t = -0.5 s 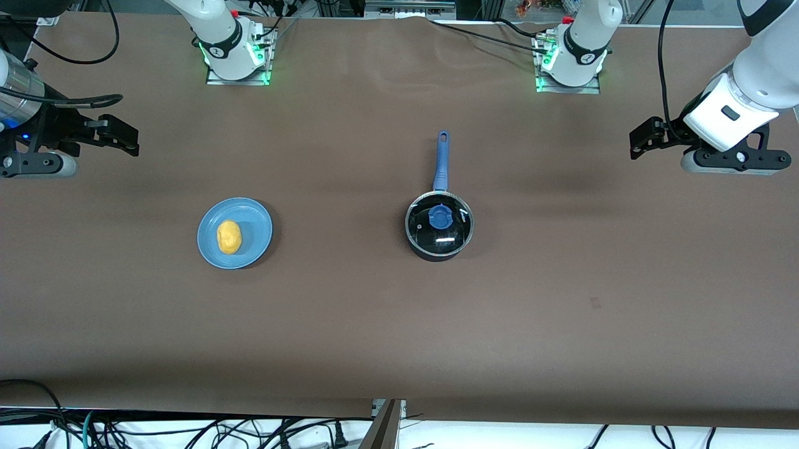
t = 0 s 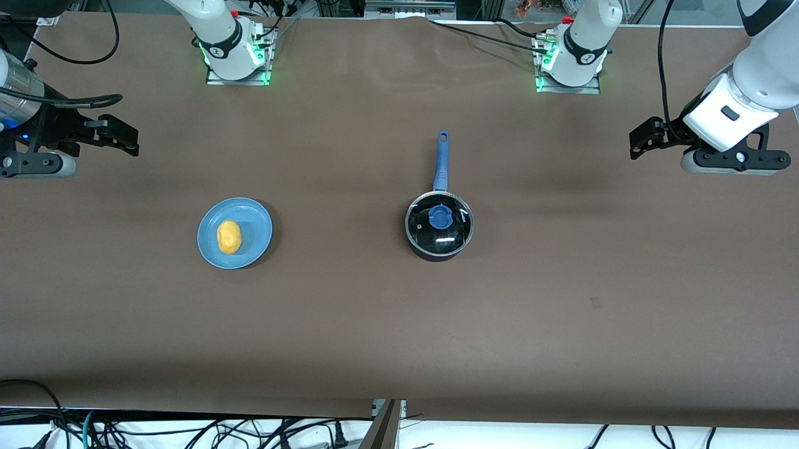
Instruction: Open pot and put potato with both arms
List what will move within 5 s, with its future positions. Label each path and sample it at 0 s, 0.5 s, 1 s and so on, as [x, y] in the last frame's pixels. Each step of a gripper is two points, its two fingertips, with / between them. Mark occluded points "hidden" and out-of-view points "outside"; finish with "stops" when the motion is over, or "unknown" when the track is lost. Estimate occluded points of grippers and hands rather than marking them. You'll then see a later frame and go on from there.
yellow potato: [228, 237] [228, 237] [228, 237] [228, 237] [228, 237] [228, 237] [228, 237] [248, 233] [279, 226] [315, 218] [402, 210]
glass lid with blue knob: [439, 223] [439, 223] [439, 223] [439, 223] [439, 223] [440, 222] [441, 219] [479, 229] [536, 245] [590, 260] [592, 261]
robot's left gripper: [633, 155]/[682, 157] [598, 151]/[644, 156] [490, 188]/[530, 196] [420, 217]/[457, 219] [419, 217]/[454, 219] [423, 216]/[456, 218] [427, 217]/[451, 217] [495, 205]/[523, 204] [589, 238]/[616, 242] [584, 253]/[607, 259] [592, 249]/[629, 258]
robot's right gripper: [81, 151]/[134, 151] [81, 151]/[134, 151] [85, 156]/[138, 156] [123, 197]/[170, 196] [169, 234]/[209, 232] [202, 238]/[236, 237] [207, 237]/[240, 235] [215, 242]/[244, 241] [220, 244]/[241, 243] [299, 223]/[321, 226] [405, 207]/[426, 215]

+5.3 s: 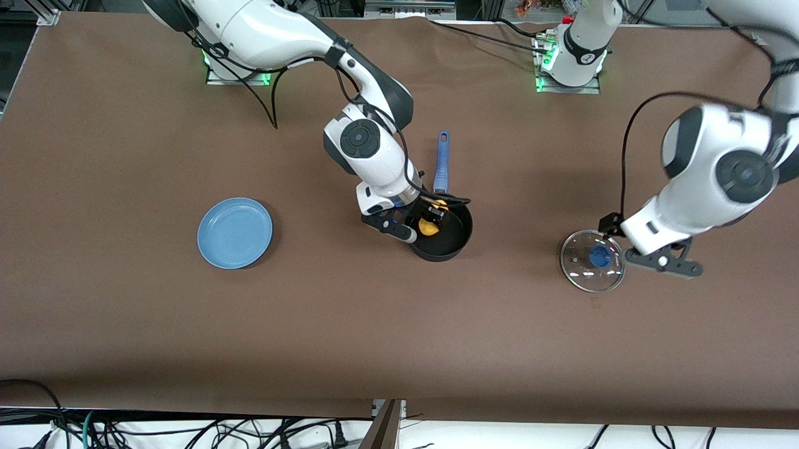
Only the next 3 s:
yellow potato: [432, 218] [436, 238] [441, 240] stops
robot's left gripper: [606, 235]/[649, 244] [640, 178]/[690, 186] [637, 170]/[685, 177] stops
robot's right gripper: [422, 220]/[441, 227] [425, 223]/[449, 232] [393, 221]/[427, 230] [272, 221]/[313, 221] [168, 191]/[216, 188] [88, 140]/[144, 141] unknown

